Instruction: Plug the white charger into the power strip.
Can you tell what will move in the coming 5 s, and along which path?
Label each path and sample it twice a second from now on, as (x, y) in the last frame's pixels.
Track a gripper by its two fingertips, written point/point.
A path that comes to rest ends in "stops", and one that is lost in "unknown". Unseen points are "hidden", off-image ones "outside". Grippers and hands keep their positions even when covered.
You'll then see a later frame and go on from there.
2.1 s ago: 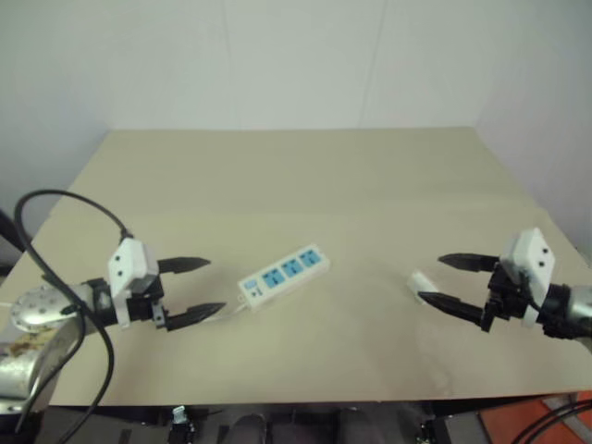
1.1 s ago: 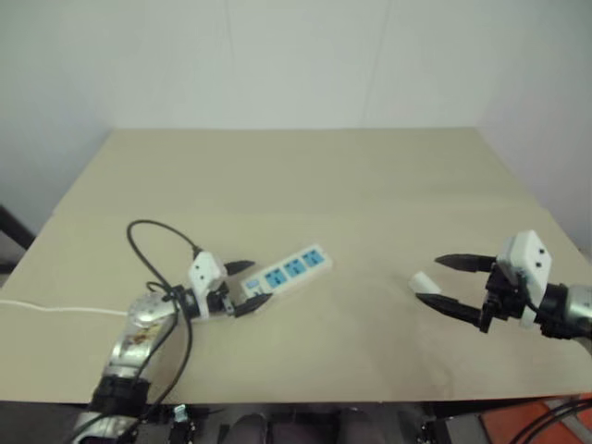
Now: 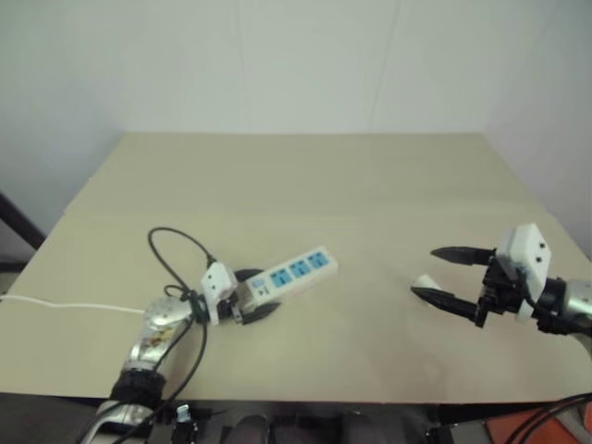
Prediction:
white power strip with blue sockets: (292, 277) (304, 288) (321, 316) (325, 323) (325, 324) (323, 323) (322, 322) stops
white charger: (430, 291) (432, 292) (431, 291) (434, 291) (434, 290) (433, 290) (417, 281) (340, 238) (314, 270) (300, 295) (299, 300)
left gripper: (265, 271)/(281, 303) (274, 279)/(285, 309) (289, 297)/(292, 333) (294, 302)/(295, 340) (294, 301)/(295, 340) (292, 301)/(293, 340) stops
right gripper: (430, 253)/(411, 289) (421, 241)/(402, 276) (413, 231)/(393, 261) (425, 231)/(412, 245) (432, 275)/(413, 291) (434, 282)/(407, 298) (415, 274)/(400, 285) (332, 229)/(326, 241) (306, 260)/(298, 276) (292, 283)/(284, 301) (291, 289)/(285, 306)

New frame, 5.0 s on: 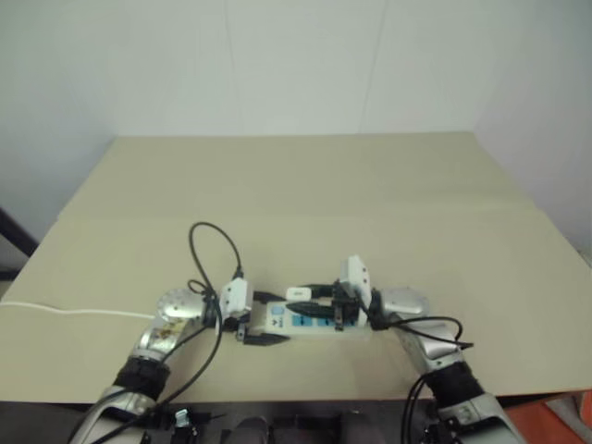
left gripper: (289, 300)/(290, 338) (290, 302)/(291, 340) (289, 303)/(291, 341) (288, 304)/(291, 341) (287, 304)/(289, 342) (285, 305)/(287, 342) (285, 304)/(286, 342) (286, 301)/(285, 341) (287, 300)/(286, 340) (265, 285)/(266, 329) (205, 274)/(212, 319)
right gripper: (291, 289)/(285, 306) (294, 293)/(289, 311) (294, 294)/(289, 312) (293, 294)/(288, 314) (291, 293)/(286, 317) (289, 292)/(284, 320) (300, 288)/(294, 324) (319, 285)/(313, 321) (313, 280)/(308, 317) (330, 265)/(326, 302) (398, 269)/(389, 306)

